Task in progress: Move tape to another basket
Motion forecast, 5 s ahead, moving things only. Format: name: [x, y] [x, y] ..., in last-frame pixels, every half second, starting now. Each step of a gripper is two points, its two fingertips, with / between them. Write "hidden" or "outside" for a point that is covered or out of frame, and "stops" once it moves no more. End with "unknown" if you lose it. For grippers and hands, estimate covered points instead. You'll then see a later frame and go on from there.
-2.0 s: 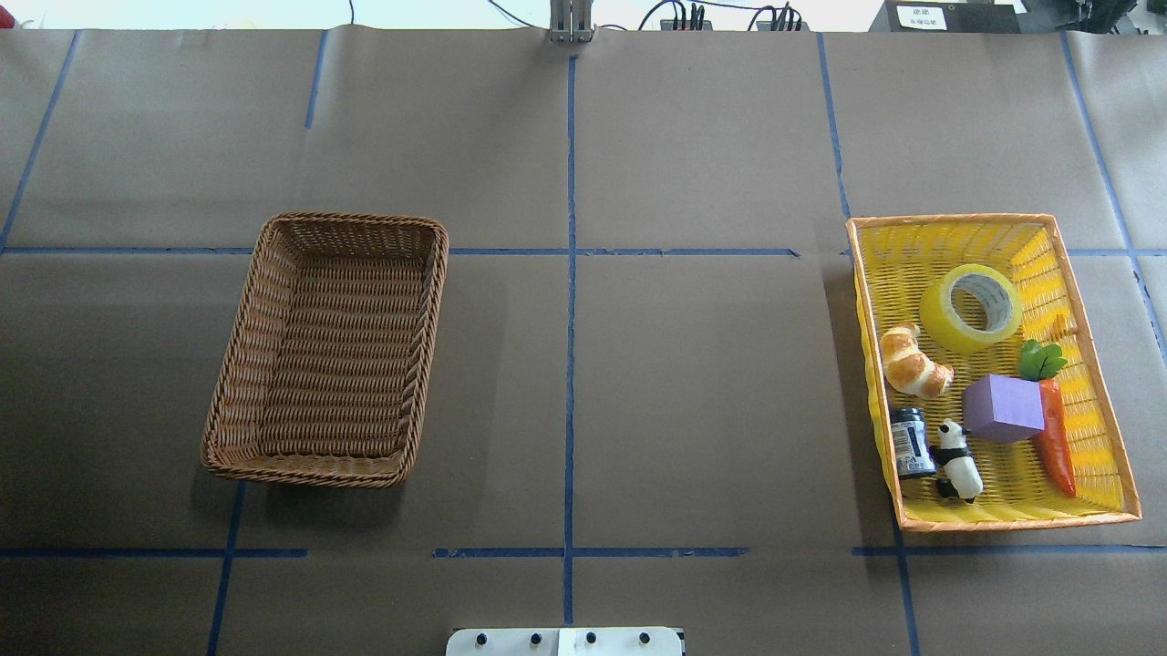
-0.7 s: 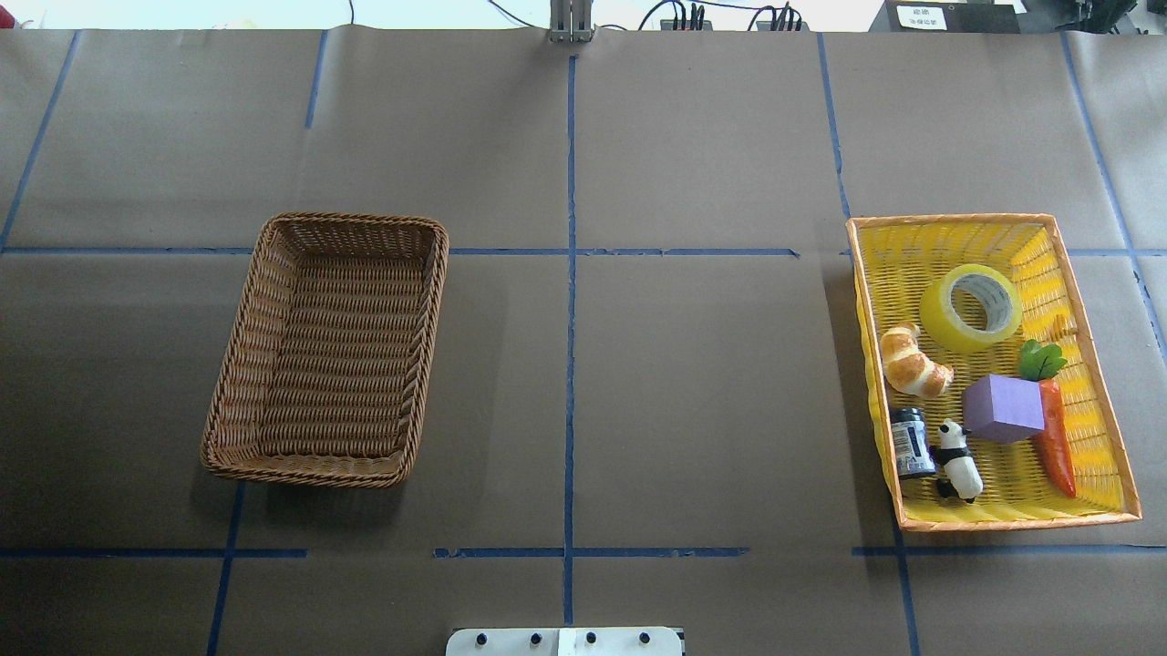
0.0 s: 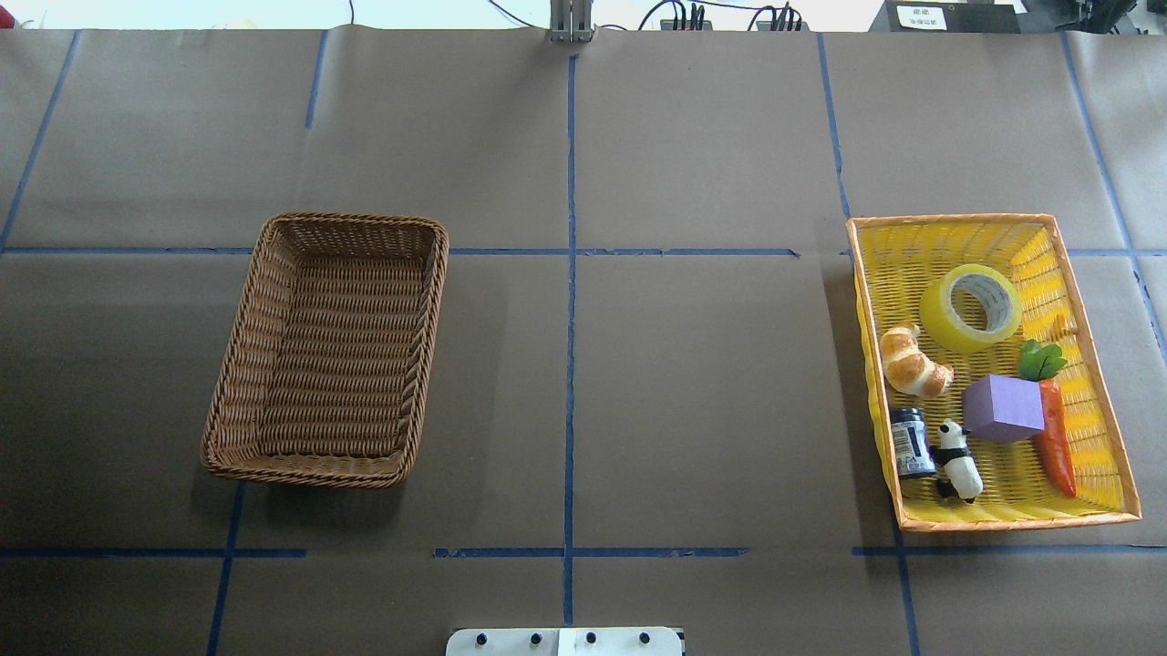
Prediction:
yellow tape roll: [970, 308] [970, 308] [970, 308] [970, 308] [970, 308] [970, 308] [970, 308] [965, 303] [949, 267] [907, 219] [781, 217]
robot's right gripper: outside outside [1129, 239]/outside [1036, 256]/[1100, 256] [991, 285]/[1053, 282] [974, 303]/[1035, 299] [967, 305]/[1027, 301] [982, 306]/[998, 305] [986, 275]/[999, 275] [933, 223]/[944, 226] [798, 226]/[808, 232]

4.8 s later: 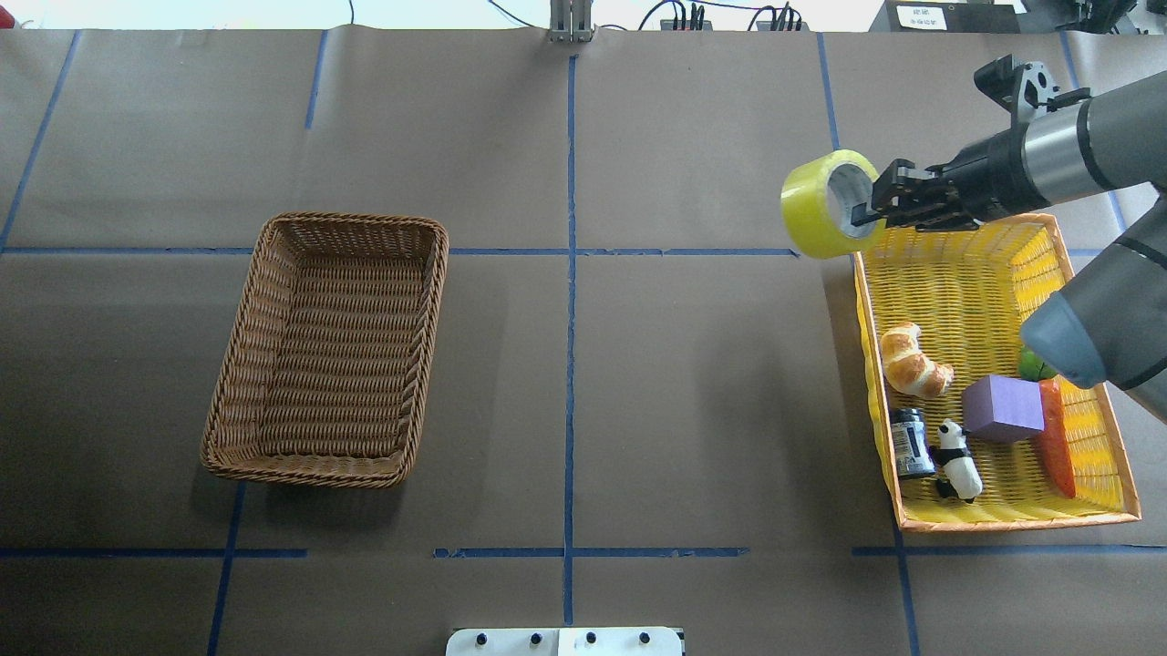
yellow tape roll: [831, 204] [688, 239] [631, 261] [587, 280] [548, 347] [536, 379] [532, 387] [530, 394] [528, 399] stops
robot's left gripper: outside [16, 242]/[69, 232] [168, 258]/[210, 226] [315, 285]/[332, 216] [442, 329]/[448, 241] [486, 364]/[494, 276] [500, 378]/[508, 284] [522, 401]/[533, 307] [526, 403]/[536, 308] [529, 400]/[539, 311] [533, 395]/[541, 316]
robot's right gripper: [851, 220]/[862, 225] [703, 258]/[712, 265] [640, 277]/[647, 286] [606, 300]/[614, 310] [571, 370]/[581, 380] [558, 405]/[567, 414] [556, 408]/[565, 417] [554, 415]/[563, 424] [552, 421]/[561, 430] [550, 422]/[560, 431] [543, 405]/[582, 441]

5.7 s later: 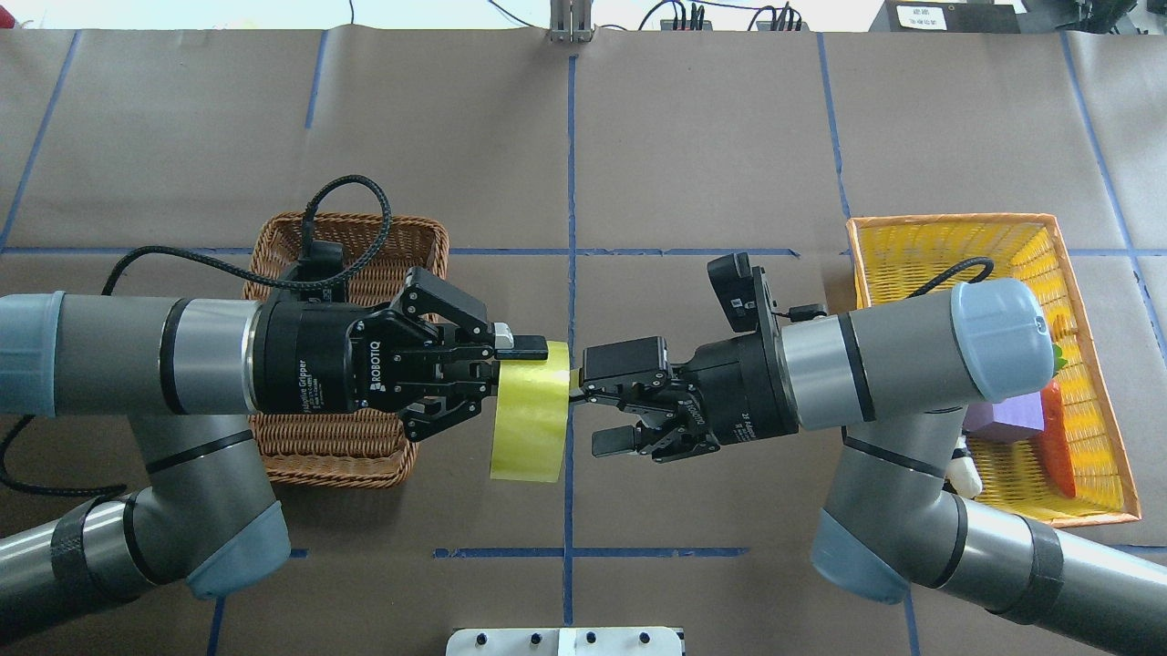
yellow tape roll: [531, 412] [501, 400] [414, 335] [394, 330] [374, 325] [354, 319] [345, 329] [337, 341] stops
robot's left gripper: [543, 371]/[546, 351] [520, 363]/[522, 342] [429, 294]/[430, 274] [394, 264]/[398, 247] [389, 277]/[399, 264] [381, 294]/[393, 287] [380, 337]/[393, 334] [359, 342]/[373, 340] [336, 337]/[383, 335] [278, 328]/[353, 337] [156, 285]/[234, 303]
robot's right gripper: [545, 399]/[591, 443] [546, 397]/[592, 441] [554, 392]/[599, 437] [598, 301]/[638, 353] [671, 209]/[720, 254] [732, 212]/[795, 230] [824, 209]/[893, 208] [897, 221]/[967, 210] [924, 231]/[994, 217] [1011, 248]/[1079, 227] outside

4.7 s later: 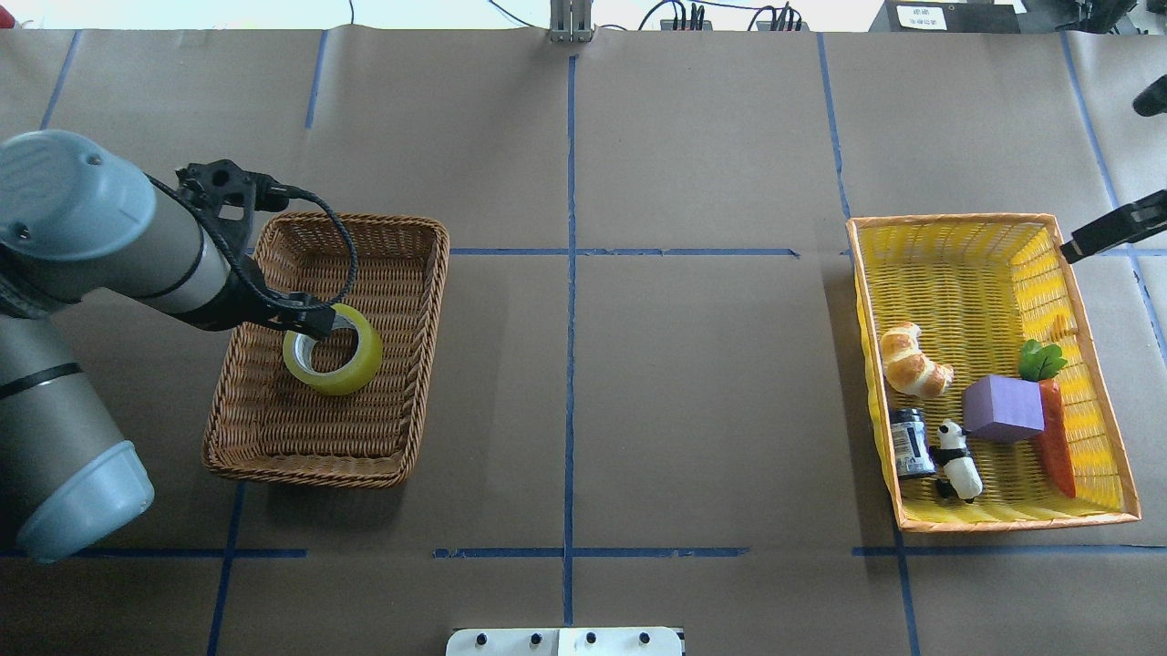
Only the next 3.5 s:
robot's left gripper: [243, 317]/[321, 330] [102, 264]/[179, 283] outside/[7, 233] outside outside outside outside outside
robot's right gripper: [1065, 255]/[1131, 232] outside outside outside outside outside stops

